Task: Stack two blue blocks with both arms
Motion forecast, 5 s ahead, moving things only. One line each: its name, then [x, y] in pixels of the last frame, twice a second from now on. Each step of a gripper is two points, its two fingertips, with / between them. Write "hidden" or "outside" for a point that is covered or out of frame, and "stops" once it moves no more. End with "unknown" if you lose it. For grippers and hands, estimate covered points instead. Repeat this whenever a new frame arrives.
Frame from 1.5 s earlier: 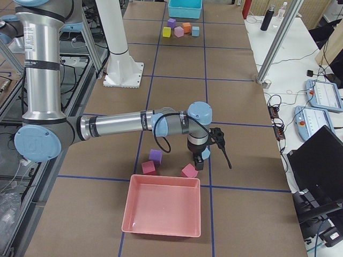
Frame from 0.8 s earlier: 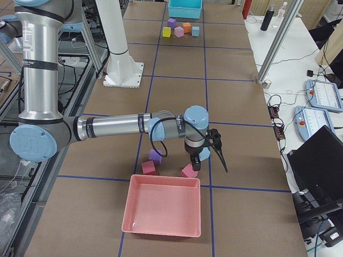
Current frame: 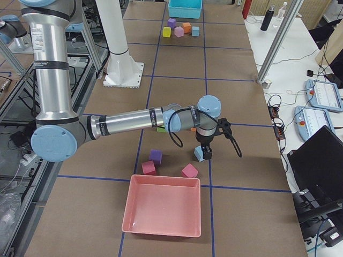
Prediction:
light blue block: [202, 153] [202, 153] [202, 153] [202, 153] [202, 154] [202, 155] [202, 156] [202, 146] [203, 125] [203, 104] [200, 88]
robot's left gripper: outside outside outside outside outside outside outside outside outside outside outside/[209, 2]
robot's right gripper: [200, 141]/[205, 157] [203, 139]/[210, 152] [201, 142]/[209, 154] [201, 142]/[210, 154] [200, 146]/[210, 158] [200, 150]/[209, 162] [199, 151]/[207, 161] [199, 151]/[205, 159] [206, 133]/[212, 141] [208, 97]/[212, 104] [194, 82]/[197, 88]

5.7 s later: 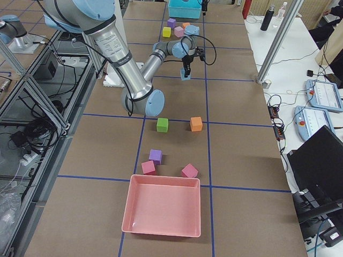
light blue block: hidden hidden [196, 31] hidden hidden [196, 31] [196, 31] [197, 31] [200, 31] [203, 31] [199, 43]
robot's left gripper: [207, 14]/[205, 18] [204, 22]/[202, 26] [203, 24]/[201, 29] [203, 24]/[201, 29] [202, 25]/[200, 29] [201, 27]/[199, 31] [198, 29]/[197, 33] [197, 29]/[196, 33] [197, 31]/[196, 34] [203, 31]/[202, 34] [201, 39]/[200, 42]
robot's right gripper: [185, 72]/[186, 77] [185, 75]/[186, 80] [187, 72]/[187, 77] [186, 71]/[186, 76] [187, 67]/[187, 75] [196, 71]/[197, 80] [204, 79]/[205, 89] [209, 84]/[212, 94] [212, 85]/[214, 96] [219, 96]/[223, 108] [229, 121]/[235, 135]

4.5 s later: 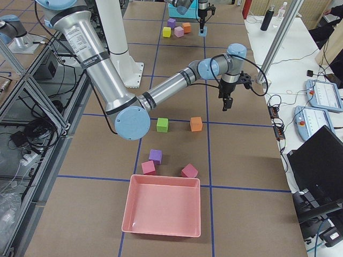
light blue block: [203, 31] [199, 43] [196, 55] [193, 62] [191, 64] [189, 67] stops
robot's left gripper: [203, 31]/[202, 34] [201, 40]/[200, 42] [197, 53]/[195, 56] [193, 63]/[192, 66] [190, 66]/[188, 69] [190, 66]/[188, 69] [190, 64]/[188, 69] [201, 52]/[199, 57] [220, 26]/[217, 30] [223, 2]/[220, 5] outside
robot's right gripper: [219, 97]/[223, 109] [229, 121]/[235, 135] [232, 136]/[239, 151] [231, 138]/[238, 154] stops

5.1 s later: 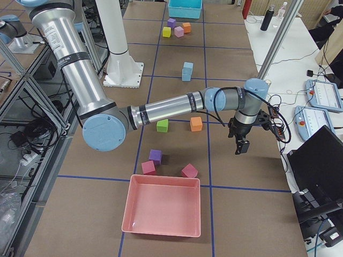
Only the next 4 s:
robot's right gripper: [230, 138]/[237, 153] [229, 137]/[236, 152] [220, 135]/[225, 150] [212, 134]/[216, 150] [203, 136]/[206, 152] stops

